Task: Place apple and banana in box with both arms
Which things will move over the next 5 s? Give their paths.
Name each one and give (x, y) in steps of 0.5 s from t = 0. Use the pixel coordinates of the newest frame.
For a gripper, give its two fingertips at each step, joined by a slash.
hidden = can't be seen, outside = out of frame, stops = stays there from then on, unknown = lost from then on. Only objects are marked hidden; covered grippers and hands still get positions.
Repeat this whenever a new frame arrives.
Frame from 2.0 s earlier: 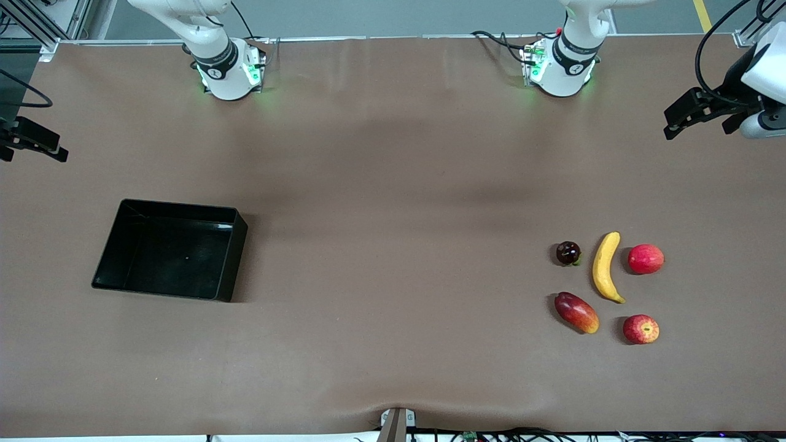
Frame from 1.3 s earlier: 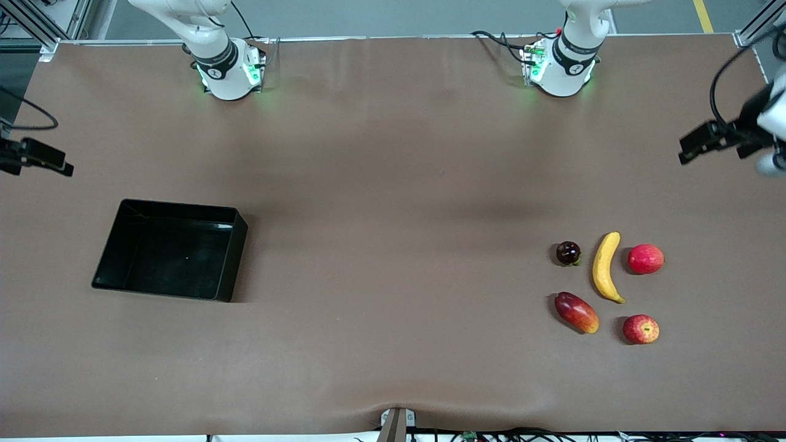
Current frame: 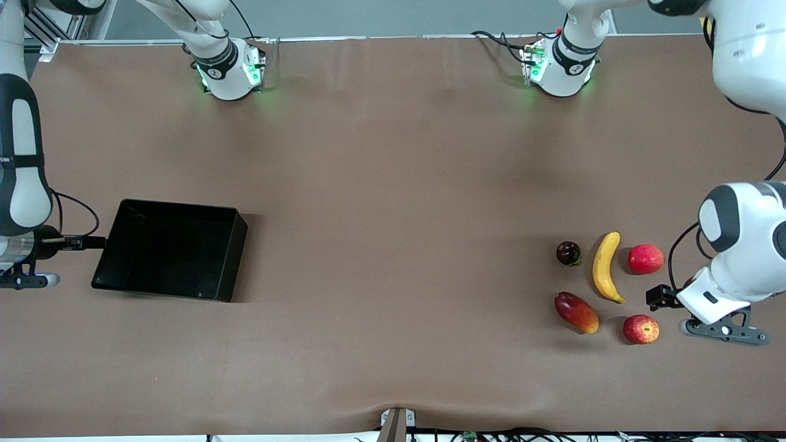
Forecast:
black box: (171, 250) (171, 250) (174, 242) (231, 233) (287, 224) (341, 219) (387, 225) (417, 230) stops
red-yellow apple: (640, 329) (640, 329) (640, 329) (639, 331) (639, 333) (634, 330) (612, 307) (575, 281) (513, 249) (486, 237) (467, 229)
robot's left gripper: (654, 309)/(698, 316) (639, 323)/(681, 332) (627, 320)/(665, 329) (627, 321)/(665, 329) (627, 325)/(654, 331) (627, 325)/(654, 331) (606, 303)/(635, 305) (568, 274)/(596, 274) (500, 240)/(527, 239) (456, 212)/(481, 216) (442, 211)/(466, 214)
robot's right gripper: (75, 243)/(108, 243) (97, 240)/(119, 239) (115, 237)/(117, 237) (138, 227)/(139, 227) (197, 223)/(199, 223) (279, 215)/(281, 215) (345, 215)/(347, 215) (358, 215)/(361, 216) (347, 214)/(369, 216) (261, 209)/(297, 214) (156, 238)/(194, 233)

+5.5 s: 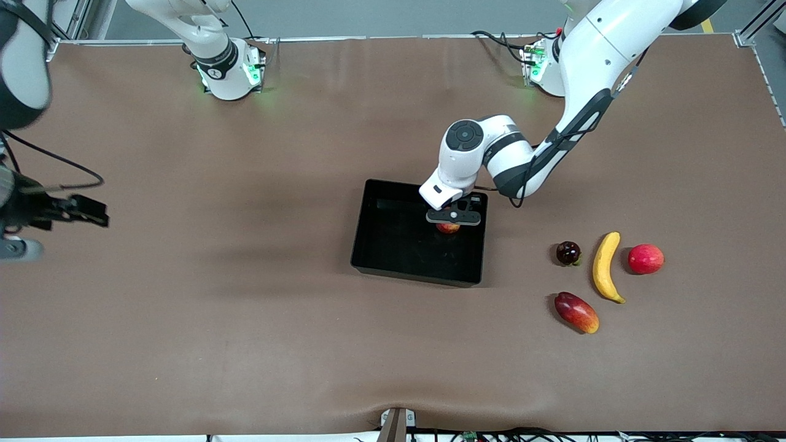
yellow banana: (605, 266) (605, 266) (605, 266) (605, 266) (605, 266) (605, 266) (605, 266) (605, 266) (611, 273) (602, 262) (514, 245)
robot's left gripper: (437, 214)/(460, 216) (431, 213)/(460, 215) (427, 221)/(461, 223) (461, 238)/(499, 238) (548, 262)/(588, 264) (583, 270)/(620, 274) (586, 273)/(621, 278) (588, 273)/(612, 277) (599, 276)/(614, 279) (587, 266)/(602, 268) (508, 243)/(523, 246)
robot's right gripper: (54, 226)/(106, 223) (43, 183)/(93, 180) (64, 179)/(114, 172) (29, 173)/(85, 163) (22, 176)/(79, 166) (27, 171)/(82, 164) (41, 167)/(93, 159) (41, 166)/(93, 158) (29, 159)/(83, 151) (34, 157)/(86, 156) (34, 158)/(86, 157)

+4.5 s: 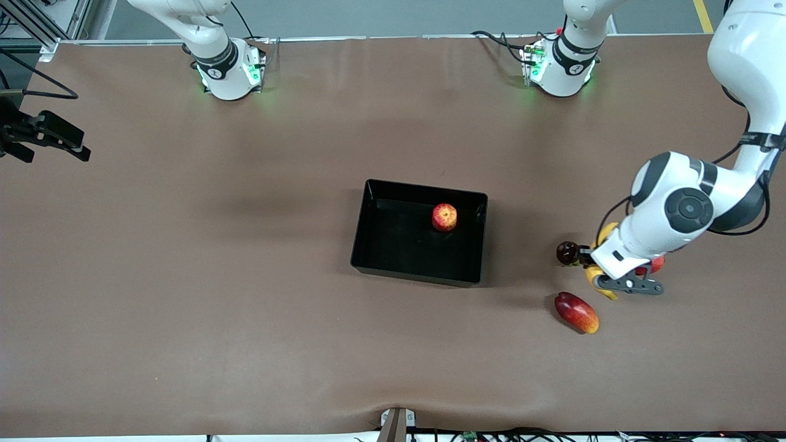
yellow banana: (602, 262) (511, 244) (441, 231) (412, 226) (400, 224) stops
robot's left gripper: (585, 265)/(600, 267) (504, 242)/(520, 245) (425, 230)/(440, 233) (391, 222)/(406, 224) (385, 226)/(399, 228) (384, 226)/(397, 228) (388, 229)/(401, 231) (379, 233)/(410, 237) (408, 245)/(447, 243) (507, 245)/(555, 239) (607, 214)/(662, 207)

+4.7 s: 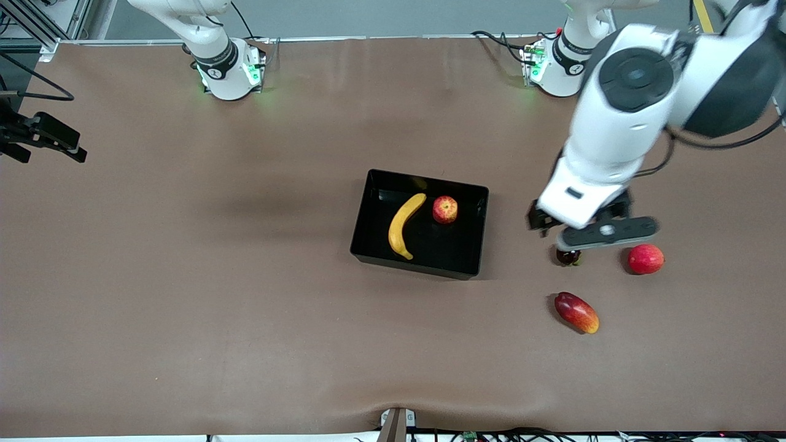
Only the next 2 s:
robot's left gripper: (544, 233)/(594, 226) (620, 207)/(676, 199) (635, 185)/(690, 179) (655, 158)/(709, 157) (648, 135)/(702, 135)

